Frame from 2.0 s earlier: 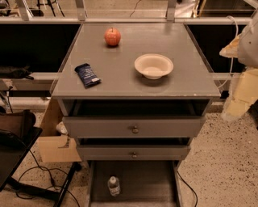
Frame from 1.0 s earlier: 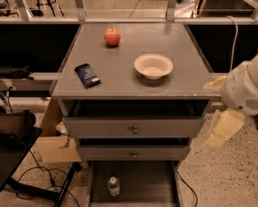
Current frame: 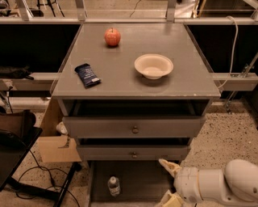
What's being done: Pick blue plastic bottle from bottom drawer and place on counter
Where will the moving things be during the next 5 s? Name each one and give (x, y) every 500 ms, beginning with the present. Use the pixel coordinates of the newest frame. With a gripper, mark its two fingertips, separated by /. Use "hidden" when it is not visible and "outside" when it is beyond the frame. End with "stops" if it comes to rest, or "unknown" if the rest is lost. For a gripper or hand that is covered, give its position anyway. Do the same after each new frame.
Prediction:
robot gripper: (155, 205)/(159, 160) (145, 204)/(158, 163) (140, 203)/(154, 163) (136, 203)/(148, 164) (132, 203)/(139, 167) (131, 205)/(136, 170) (126, 205)/(129, 170) (120, 205)/(119, 169) (116, 204)/(112, 170) (112, 197)/(111, 171) (111, 191)/(112, 176)

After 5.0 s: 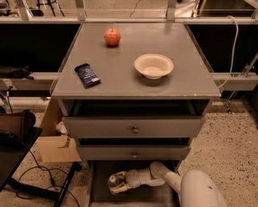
clear plastic water bottle: (114, 185) (115, 184) (118, 182) (129, 182) (139, 188) (147, 188) (154, 180) (159, 159) (170, 123) (192, 76) (216, 37)
robot gripper: (111, 191)/(112, 176) (112, 190)/(113, 175) (115, 188)/(116, 173) (126, 188)/(127, 171) (135, 194)/(138, 175) (142, 195)/(147, 173) (148, 187)/(154, 165) (152, 164)/(160, 144) (162, 126)/(173, 109) (182, 75)/(197, 62) (206, 32)/(223, 25)

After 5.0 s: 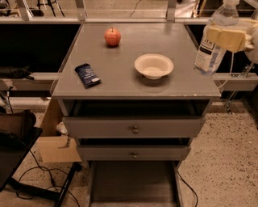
clear plastic water bottle: (216, 37) (215, 32) (211, 17) (189, 4) (175, 5) (177, 14) (180, 22) (181, 29) (181, 32) stops
robot gripper: (206, 32)/(223, 25) (204, 27)/(221, 20) (198, 11)/(215, 3) (182, 3)/(197, 1) (166, 0)/(182, 0) (168, 8)/(184, 4) (172, 17)/(187, 13) (173, 25)/(188, 20) (173, 28)/(188, 23) stops

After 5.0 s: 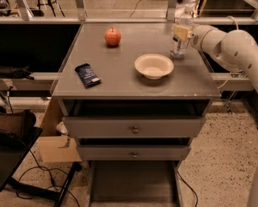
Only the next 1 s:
robot gripper: (173, 29)/(189, 24) (171, 32)/(197, 21) (171, 30)/(209, 17)

